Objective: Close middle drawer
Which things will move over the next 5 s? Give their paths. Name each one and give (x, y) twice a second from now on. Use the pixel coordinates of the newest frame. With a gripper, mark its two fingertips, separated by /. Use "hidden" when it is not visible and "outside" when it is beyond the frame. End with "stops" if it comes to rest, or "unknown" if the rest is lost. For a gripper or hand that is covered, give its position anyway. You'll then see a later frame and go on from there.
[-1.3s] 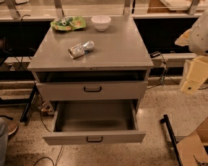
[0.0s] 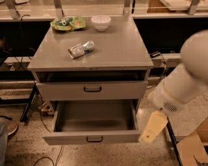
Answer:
grey drawer with black handle: (94, 125) (94, 125) (94, 125) (94, 125) (94, 125) (94, 125) (94, 125) (94, 125) (94, 125) (94, 121) (95, 119)
robot gripper with yellow fingers: (145, 143)/(141, 140) (136, 151)/(133, 147) (127, 158)/(125, 155) (117, 162)/(116, 158) (113, 155)/(111, 150) (112, 149)/(110, 145) (113, 149)/(111, 145) (117, 146)/(115, 142) (118, 144)/(117, 140) (117, 143)/(116, 139) (112, 136)/(110, 132)

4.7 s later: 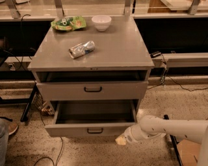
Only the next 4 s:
grey drawer with black handle: (95, 120) (95, 117) (94, 114) (94, 112) stops
robot gripper with yellow fingers: (117, 143)/(116, 139) (112, 135)/(110, 132) (108, 130)/(107, 126) (105, 124)/(103, 120) (104, 121)/(103, 117) (108, 121)/(106, 117) (110, 125)/(109, 121) (110, 125)/(108, 121) (109, 121)/(107, 118)

